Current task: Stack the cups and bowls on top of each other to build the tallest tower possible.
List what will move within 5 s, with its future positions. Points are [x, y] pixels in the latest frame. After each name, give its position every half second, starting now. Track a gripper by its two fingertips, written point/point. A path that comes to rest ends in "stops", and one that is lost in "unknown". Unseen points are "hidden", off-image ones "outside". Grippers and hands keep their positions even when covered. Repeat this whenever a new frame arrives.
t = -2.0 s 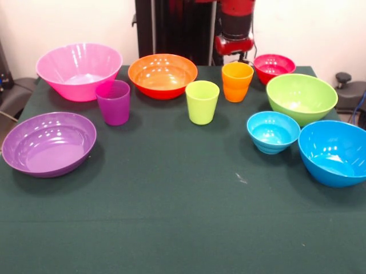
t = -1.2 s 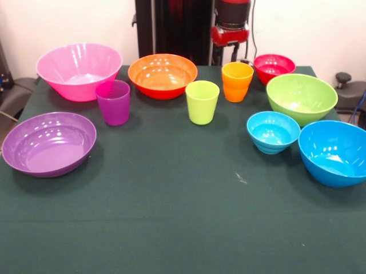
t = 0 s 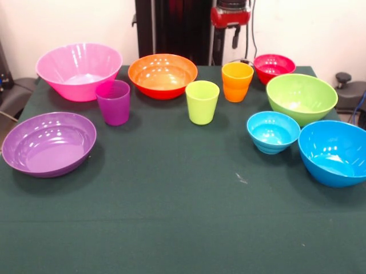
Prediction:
gripper: [235, 45]/[222, 47] [237, 34]/[224, 35] [239, 28]/[225, 29] [238, 30]/[224, 31] [240, 34]/[227, 36] [242, 34]/[229, 36] stops

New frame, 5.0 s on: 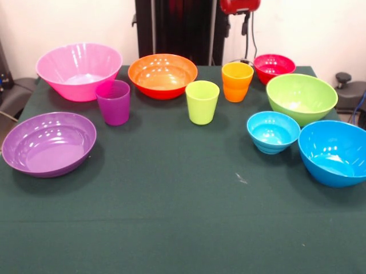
gripper: [244, 34]/[231, 36] [244, 33]/[231, 35] [245, 34]/[232, 35] [246, 34]/[231, 35] [246, 33]/[232, 35] [246, 38]/[231, 39] [244, 42]/[229, 42] stops

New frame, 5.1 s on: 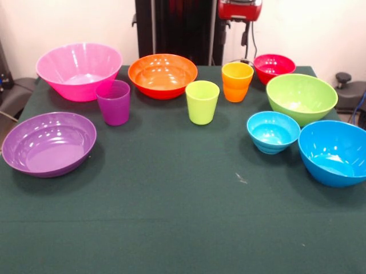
gripper: [243, 45]/[227, 43] [245, 45]/[230, 43] [246, 45]/[230, 44] [247, 46]/[231, 45] [249, 49]/[233, 48] [248, 50]/[233, 49] [247, 50]/[232, 49] [246, 51]/[230, 49] [246, 51]/[230, 49] [246, 47]/[230, 46] [248, 47]/[232, 45]

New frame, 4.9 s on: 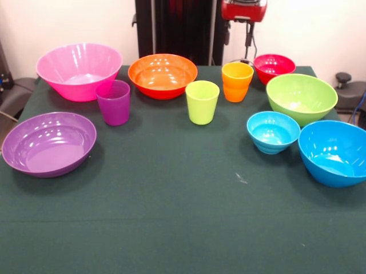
gripper: [247, 46]/[231, 44] [245, 51]/[229, 49] [234, 56]/[219, 52] [234, 60]/[220, 54] [243, 58]/[231, 51] [233, 48]/[225, 40] [233, 40]/[225, 31] [238, 39]/[230, 31] [242, 44]/[233, 35] [247, 58]/[238, 49] [252, 61]/[242, 53]

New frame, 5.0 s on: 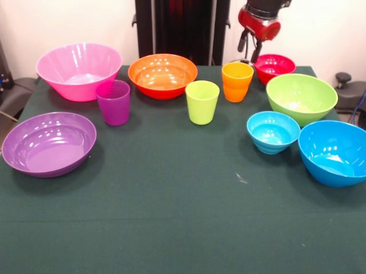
gripper: [252, 61]/[242, 53] [251, 64]/[241, 55] [252, 66]/[243, 57] [260, 71]/[251, 62] [263, 76]/[254, 67] [262, 80]/[253, 71] [260, 82]/[251, 73] [258, 85]/[249, 76] [262, 91]/[252, 82] [265, 94]/[255, 84] [262, 95]/[253, 85]

